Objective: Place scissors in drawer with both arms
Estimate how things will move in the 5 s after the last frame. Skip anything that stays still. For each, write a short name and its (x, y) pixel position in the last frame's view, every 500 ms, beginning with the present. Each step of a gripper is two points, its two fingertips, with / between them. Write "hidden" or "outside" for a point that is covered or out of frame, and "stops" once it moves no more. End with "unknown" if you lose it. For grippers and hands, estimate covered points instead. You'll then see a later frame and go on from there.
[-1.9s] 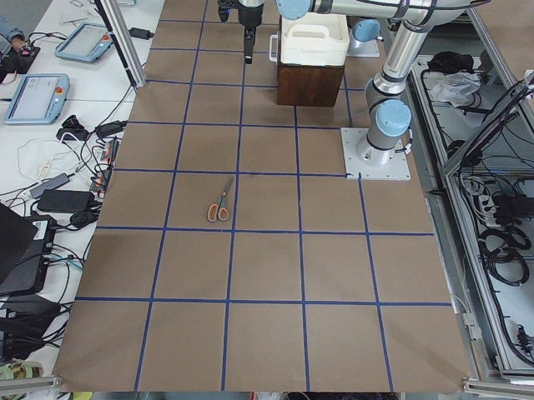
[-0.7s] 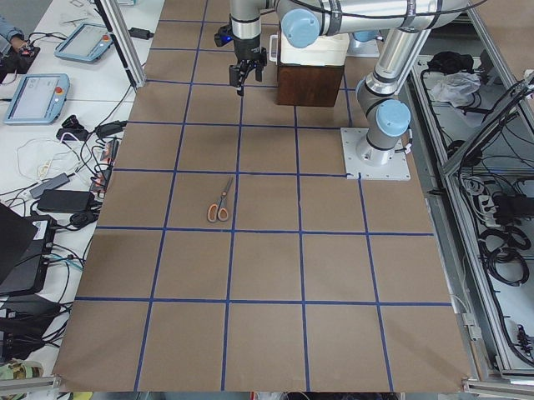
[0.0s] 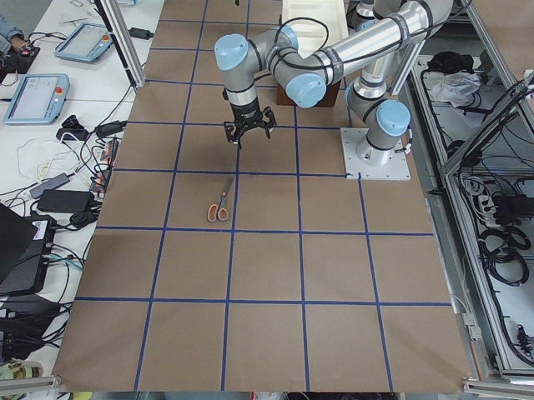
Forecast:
orange-handled scissors: (220, 203) (220, 203) (220, 203) (220, 203) (220, 203) (220, 203) (220, 203) (220, 203) (220, 203) (218, 198) (216, 192)
robot's left gripper: (242, 148)/(267, 138) (220, 169)/(245, 168) (216, 181)/(239, 186) (215, 187)/(237, 194) (214, 194)/(236, 198) (214, 198)/(235, 203) (212, 199)/(231, 203) (214, 199)/(229, 203) (215, 200)/(227, 203) (216, 200)/(224, 202) (214, 195)/(222, 197)
robot's right gripper: (238, 7)/outside (243, 30)/(261, 23) (245, 39)/(264, 34) (249, 49)/(267, 44) (252, 52)/(270, 46) (254, 50)/(271, 43) (257, 52)/(274, 45) (258, 55)/(275, 48) (259, 59)/(276, 51) stops

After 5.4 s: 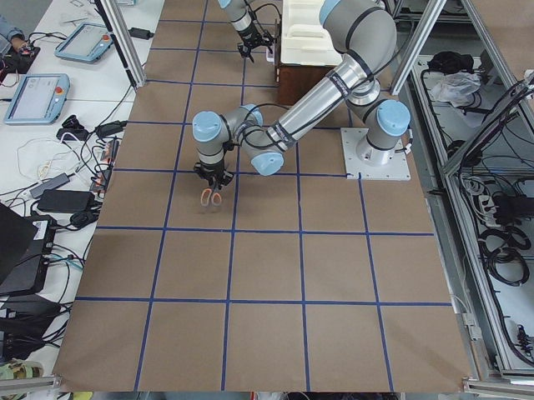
orange-handled scissors: (214, 188) (217, 169) (220, 150) (227, 129) (234, 107) (241, 85) (243, 78) (243, 74) (243, 70) (243, 67) (242, 65)
wooden drawer with white handle: (293, 53) (288, 53) (282, 53) (277, 53) (271, 53) (265, 53) (260, 53) stops
robot's left gripper: (212, 185)/(220, 187) (213, 165)/(221, 167) (218, 148)/(226, 150) (226, 126)/(235, 127) (233, 105)/(242, 104) (238, 86)/(246, 85) (238, 80)/(247, 79) (237, 75)/(246, 74) (238, 69)/(247, 68) stops
robot's right gripper: (256, 63)/(273, 55) (248, 64)/(266, 56) (242, 64)/(260, 57) (240, 64)/(258, 57) (237, 63)/(254, 56) (232, 64)/(249, 57) (228, 63)/(246, 57) (226, 63)/(243, 57) (223, 64)/(241, 58) (220, 61)/(238, 56) (219, 62)/(237, 56)

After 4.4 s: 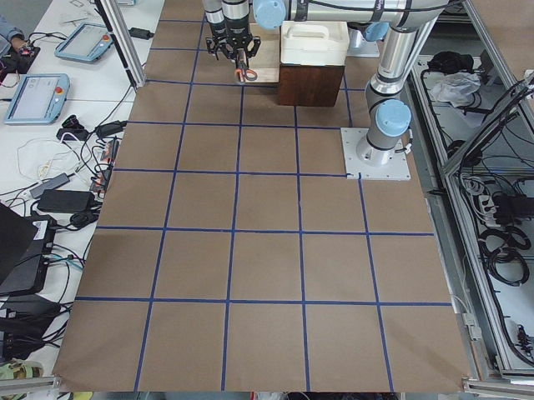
orange-handled scissors: (244, 67) (242, 65) (243, 62) (244, 59) (245, 56) (247, 52) (250, 47) (252, 44) (254, 45) (257, 45) (259, 46)
robot's left gripper: (238, 69)/(247, 68) (236, 66)/(245, 66) (236, 67)/(245, 66) (237, 67)/(245, 66) (239, 61)/(248, 60) (246, 49)/(254, 49) (248, 45)/(256, 46) (250, 44)/(258, 44) (254, 42)/(261, 42) (257, 45)/(264, 46) (258, 48)/(265, 48)
robot's right gripper: (220, 61)/(238, 56) (219, 61)/(237, 56) (218, 60)/(236, 54) (218, 53)/(237, 48) (218, 39)/(237, 33) (220, 14)/(235, 5) outside outside outside outside outside

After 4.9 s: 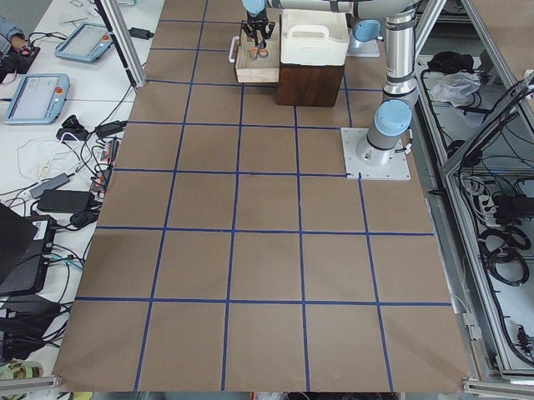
orange-handled scissors: (259, 46) (259, 48) (259, 51) (259, 53) (260, 55) (261, 58) stops
robot's left gripper: (258, 48)/(265, 48) (258, 49)/(265, 50) (258, 52)/(264, 53) (258, 54)/(264, 54) (258, 57)/(265, 57) (259, 58)/(266, 58) (257, 57)/(267, 57) (254, 45)/(267, 46) (251, 34)/(266, 32) (246, 39)/(263, 32) (246, 43)/(258, 30)

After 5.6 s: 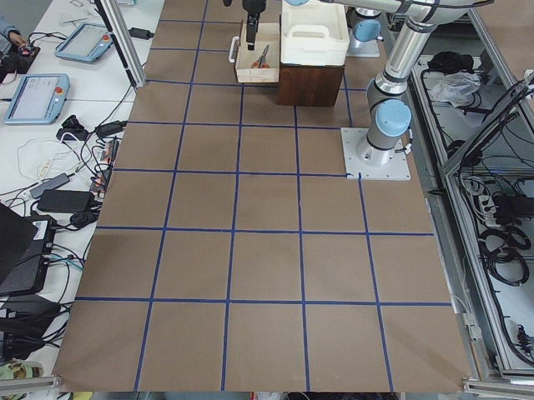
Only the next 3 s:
robot's left gripper: (251, 51)/(254, 34) (251, 54)/(254, 36) (250, 59)/(252, 42) (248, 58)/(249, 41) (252, 58)/(252, 42) (262, 57)/(261, 41) (262, 54)/(261, 38)

